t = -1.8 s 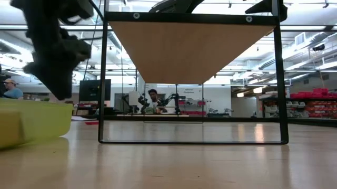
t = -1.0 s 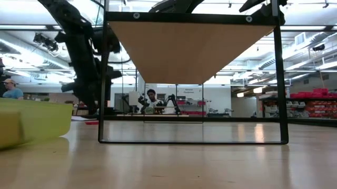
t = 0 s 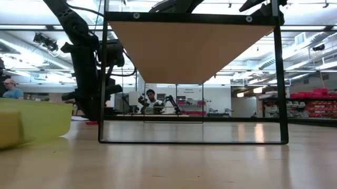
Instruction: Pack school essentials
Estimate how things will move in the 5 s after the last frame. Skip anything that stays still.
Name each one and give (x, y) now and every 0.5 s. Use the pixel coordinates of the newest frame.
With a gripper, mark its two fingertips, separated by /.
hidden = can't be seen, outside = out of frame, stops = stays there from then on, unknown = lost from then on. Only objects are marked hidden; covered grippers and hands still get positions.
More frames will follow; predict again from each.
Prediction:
red marker: (94, 123) (74, 102) (54, 82) (38, 65) hidden hidden hidden hidden hidden hidden hidden
robot's left gripper: (95, 123)/(100, 123) (93, 120)/(96, 120) (84, 94)/(86, 93) (41, 63)/(43, 58) (39, 85)/(35, 79) (43, 89)/(28, 68) (72, 59)/(69, 51) (90, 37)/(90, 36) (90, 8)/(90, 8) (89, 44)/(89, 44) (91, 82)/(94, 82)
robot's right gripper: (240, 12)/(244, 22) (240, 12)/(244, 22) (240, 12)/(244, 22) (240, 11)/(243, 21) (239, 10)/(243, 20) (239, 7)/(242, 18) outside/(249, 3) (262, 4)/(262, 8) outside outside outside

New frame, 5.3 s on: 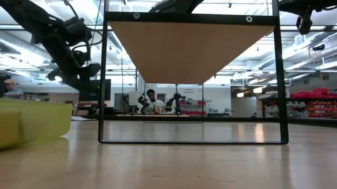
robot's left gripper: (86, 91)/(91, 91) (86, 100)/(95, 101) (83, 104)/(99, 107) (82, 105)/(99, 108) (94, 95)/(111, 96) (97, 90)/(113, 90) (100, 80)/(115, 79) (103, 79)/(118, 78) (91, 90)/(109, 89) (78, 92)/(97, 95) (73, 97)/(91, 102)
robot's right gripper: (272, 9)/(272, 9) (271, 7)/(271, 7) (271, 7)/(271, 7) (268, 16)/(268, 16) (254, 40)/(254, 41) (253, 55)/(253, 55) (259, 54)/(258, 54) (262, 64)/(262, 64) stops

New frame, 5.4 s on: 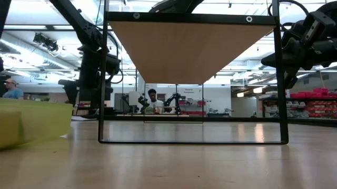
robot's left gripper: (73, 108)/(91, 111) (88, 105)/(103, 107) (90, 105)/(105, 107) (78, 109)/(93, 111) (79, 111)/(85, 112) (77, 109)/(80, 110) (79, 113)/(79, 113) (81, 119)/(82, 119) (89, 118)/(89, 118) (88, 109)/(88, 109) (89, 104)/(96, 105)

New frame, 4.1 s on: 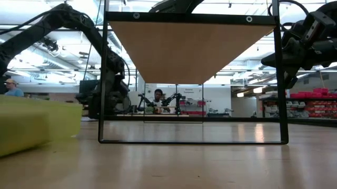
white paper: (84, 119) (84, 119) (84, 119) (84, 119) (84, 119) (84, 119) (95, 119) (101, 119) stops
robot's left gripper: (90, 117)/(91, 117) (88, 107)/(89, 107) (89, 106)/(97, 106) (82, 108)/(89, 108) (83, 109)/(89, 109) (85, 115)/(89, 115) (91, 121)/(93, 121) (109, 113)/(110, 113) (95, 113)/(99, 113) stops

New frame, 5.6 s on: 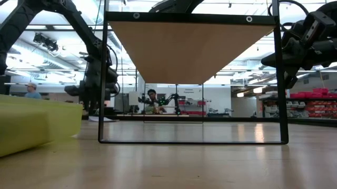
white paper: (102, 119) (102, 119) (102, 119) (102, 119) (102, 119) (102, 119) (103, 119) (97, 120) (84, 121) (78, 122) (78, 122)
robot's left gripper: (87, 110)/(91, 110) (91, 103)/(95, 102) (115, 91)/(117, 91) (108, 100)/(108, 100) (102, 113)/(103, 113) (97, 122)/(97, 122) (98, 125)/(98, 125) (84, 125)/(84, 125) (64, 124)/(64, 124) (73, 104)/(73, 104) (69, 110)/(70, 110)

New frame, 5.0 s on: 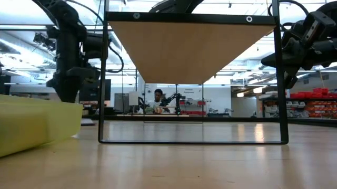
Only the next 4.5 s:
robot's left gripper: (69, 110)/(70, 110) (72, 103)/(75, 102) (75, 103)/(80, 102) (75, 103)/(79, 102) (73, 102)/(78, 101) (71, 103)/(75, 102) (75, 100)/(81, 97) (71, 99)/(76, 97) (68, 112)/(73, 110) (69, 119)/(73, 118)

